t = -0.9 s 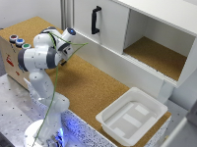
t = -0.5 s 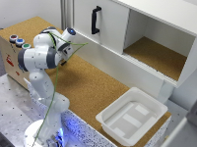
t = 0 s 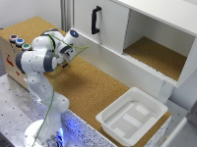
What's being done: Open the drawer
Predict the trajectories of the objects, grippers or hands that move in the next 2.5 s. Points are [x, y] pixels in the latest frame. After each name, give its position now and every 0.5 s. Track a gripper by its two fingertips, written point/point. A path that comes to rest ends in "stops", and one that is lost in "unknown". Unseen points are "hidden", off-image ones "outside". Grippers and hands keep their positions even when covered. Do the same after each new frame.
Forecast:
wooden drawer with black handle: [49, 54] [54, 59] [59, 62] [61, 64] stops
gripper: [62, 57]/[60, 54] [69, 61]/[68, 59] [75, 65]/[74, 62] [79, 66]/[77, 64] [86, 64]/[79, 58] [85, 53]/[76, 49]

